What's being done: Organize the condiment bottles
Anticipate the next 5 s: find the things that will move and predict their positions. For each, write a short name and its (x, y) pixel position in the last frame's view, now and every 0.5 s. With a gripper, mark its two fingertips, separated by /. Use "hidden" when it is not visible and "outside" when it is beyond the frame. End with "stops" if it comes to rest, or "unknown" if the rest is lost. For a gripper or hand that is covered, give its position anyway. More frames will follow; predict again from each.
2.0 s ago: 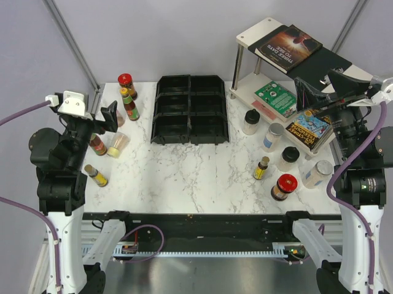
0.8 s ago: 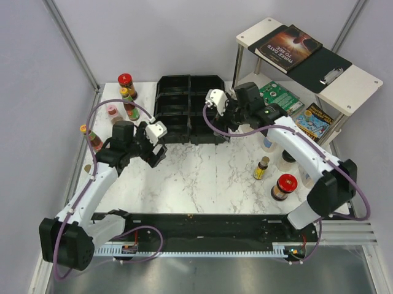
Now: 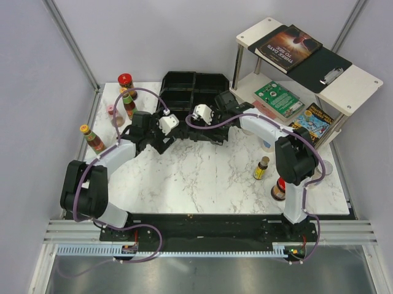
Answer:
black six-compartment tray: (193, 107) (193, 107) (194, 108) (194, 109) (188, 117) (188, 117) (188, 117) (187, 120) (184, 127) (183, 131) (182, 132)
left gripper: (175, 139)/(166, 131) (176, 133)/(160, 103) (171, 132)/(156, 104) (167, 130)/(151, 103) (157, 140)/(136, 111) (155, 145)/(130, 117) (153, 151)/(125, 126) (151, 154)/(123, 132) stops
right gripper: (219, 144)/(211, 127) (217, 144)/(209, 129) (217, 145)/(208, 131) (216, 146)/(207, 132) (199, 161)/(191, 148) (199, 147)/(193, 132) (208, 131)/(203, 116) (205, 141)/(199, 128) (201, 155)/(193, 143) (199, 155)/(191, 141) (206, 137)/(199, 124)

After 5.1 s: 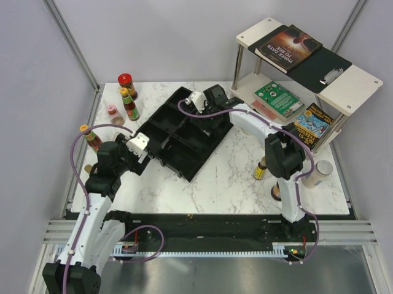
black six-compartment tray: (182, 132) (182, 132) (186, 139) (188, 148) (189, 155) (189, 155) (189, 155) (189, 155) (189, 157) (191, 161) (196, 163)
right gripper: (208, 134)/(201, 122) (211, 145)/(204, 134) (212, 155)/(206, 144) (214, 165)/(207, 154) (214, 171)/(208, 159) (213, 140)/(209, 126) (213, 138)/(208, 127) (210, 147)/(206, 137) (216, 154)/(212, 143) (222, 163)/(219, 152) (231, 171)/(227, 160)

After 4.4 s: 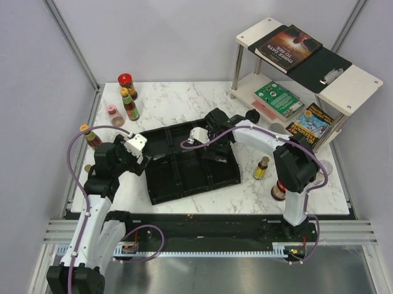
black six-compartment tray: (190, 160) (196, 162) (201, 164) (206, 166) stops
right gripper: (221, 162)/(217, 151) (230, 170)/(226, 159) (238, 178)/(235, 167) (241, 177)/(239, 164) (237, 159)/(233, 143) (218, 156)/(216, 142) (213, 167)/(212, 154) (210, 177)/(208, 165) (211, 169)/(207, 156) (210, 139)/(198, 125) (233, 116)/(245, 107)

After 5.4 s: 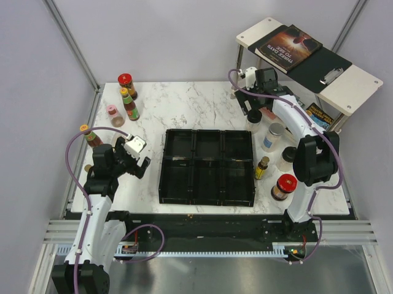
clear shaker with black spout lid: (253, 121) (253, 121) (253, 121) (254, 121) (248, 115) (240, 116) (240, 128) (241, 139) stops
left gripper: (149, 158)/(122, 137) (149, 158)/(122, 137) (149, 158)/(122, 137) (149, 158)/(122, 137) (149, 158)/(122, 137) (149, 158)/(122, 137) (148, 158)/(121, 137) (148, 158)/(120, 137) (148, 158)/(120, 137) (142, 152)/(110, 135) (128, 128)/(91, 116)
right gripper: (246, 114)/(260, 107) (247, 118)/(262, 111) (248, 120)/(263, 114) (249, 120)/(261, 115) (243, 114)/(255, 110) (235, 116)/(248, 111) (236, 127)/(248, 122) (236, 136)/(248, 132) (233, 135)/(249, 131) (237, 123)/(256, 126) (236, 131)/(249, 142)

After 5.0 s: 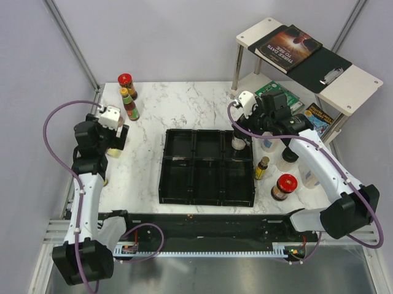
clear jar with flat black lid: (288, 159) (288, 159) (288, 159) (288, 159) (288, 159) (288, 159) (288, 159) (288, 156) (285, 130) (264, 136) (243, 142)
left gripper: (127, 126)/(90, 115) (104, 130)/(64, 128) (116, 137)/(78, 129) (138, 146)/(107, 130) (147, 155)/(118, 136) (147, 158)/(118, 137) stops
right gripper: (236, 132)/(249, 143) (236, 131)/(250, 141) (236, 131)/(250, 141) (260, 133)/(274, 135) (287, 144)/(301, 136) (284, 156)/(299, 150) (281, 159)/(297, 153) (284, 157)/(296, 152) (284, 131)/(294, 125) (261, 136)/(273, 131) (238, 141)/(251, 137)

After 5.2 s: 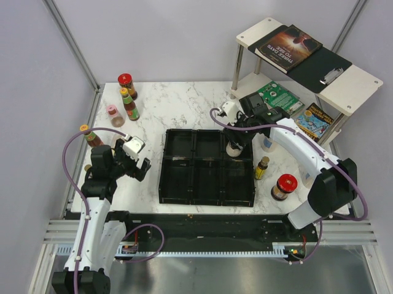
small yellow-label bottle: (261, 168) (261, 168) (261, 168) (261, 168) (261, 168) (261, 169) (259, 152) (247, 127) (219, 129) (212, 134) (212, 135)
right gripper: (230, 143)/(243, 139) (227, 147)/(244, 144) (233, 152)/(250, 149) (247, 158)/(262, 153) (260, 165)/(266, 156) (267, 170)/(259, 158) (264, 149)/(259, 144) (253, 125)/(247, 119) (224, 126)/(217, 122) (217, 131)/(209, 127) (216, 132)/(208, 129)

